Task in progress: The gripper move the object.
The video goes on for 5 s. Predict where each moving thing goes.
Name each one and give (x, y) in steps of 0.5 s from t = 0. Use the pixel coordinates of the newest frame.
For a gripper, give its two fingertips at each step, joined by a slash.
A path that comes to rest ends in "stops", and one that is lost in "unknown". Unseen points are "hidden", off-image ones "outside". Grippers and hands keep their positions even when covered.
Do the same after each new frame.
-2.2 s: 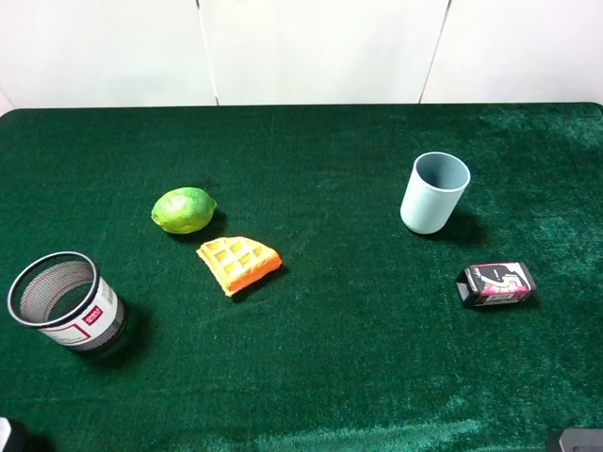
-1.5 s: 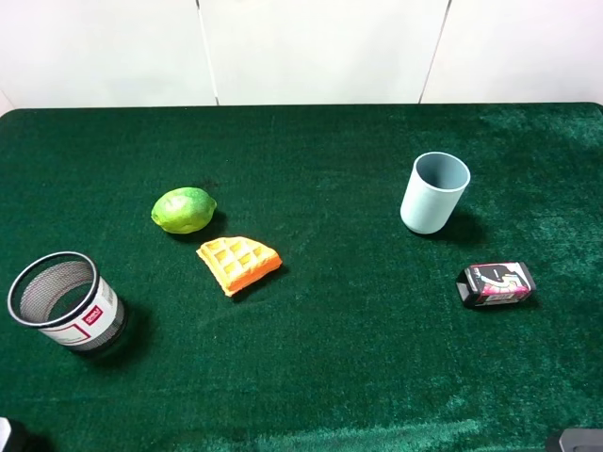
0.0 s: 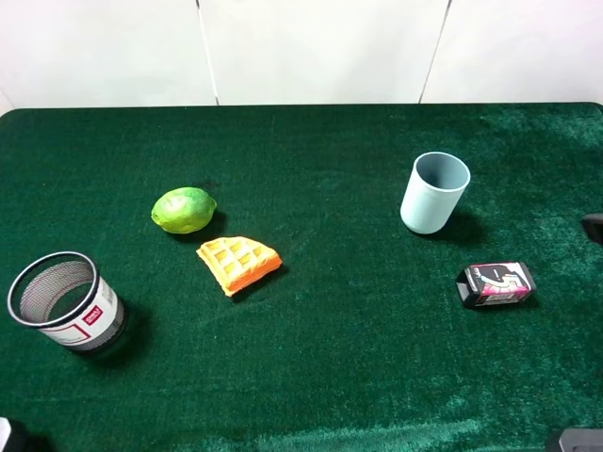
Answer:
black and pink gum container: (496, 284) (496, 284) (496, 284) (496, 284) (496, 284) (496, 284) (499, 284) (505, 266) (523, 215) (512, 134) (437, 92)
black robot gripper: (583, 223)/(601, 160) (553, 272)/(598, 194) (538, 294)/(555, 218) (509, 300)/(518, 228) (494, 311)/(501, 243) (484, 318)/(489, 257) (490, 307)/(493, 269) (494, 288)/(499, 251) (512, 235)/(518, 201) (500, 159)/(508, 127) (426, 118)/(434, 88)

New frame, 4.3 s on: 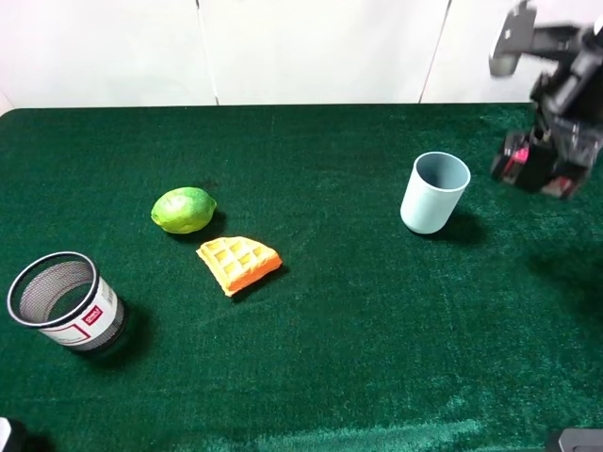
black and pink gum container: (537, 165) (481, 95) (380, 92) (363, 131) (347, 170) (341, 185) stops
black robot gripper: (525, 188)/(532, 154) (469, 121)/(477, 91) (369, 117)/(377, 88) (354, 154)/(361, 126) (338, 191)/(345, 164) (334, 205)/(340, 179) (334, 208)/(341, 176) (334, 207)/(342, 167) (338, 167)/(334, 130) (362, 110)/(354, 62) (426, 101)/(433, 44)

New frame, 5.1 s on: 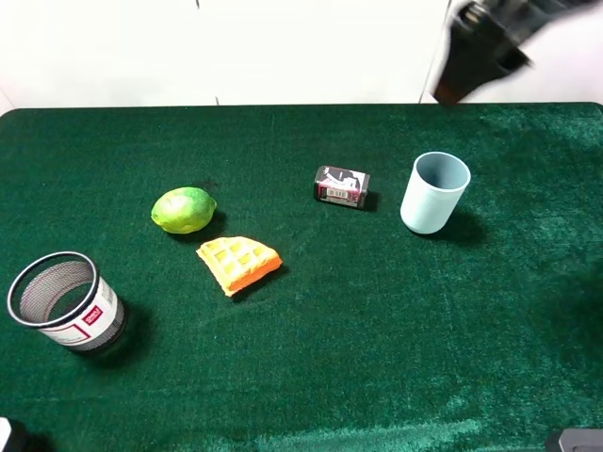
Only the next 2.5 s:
black robot gripper: (445, 104)/(457, 45) (562, 237)/(553, 209) (592, 310)/(593, 286) outside outside outside

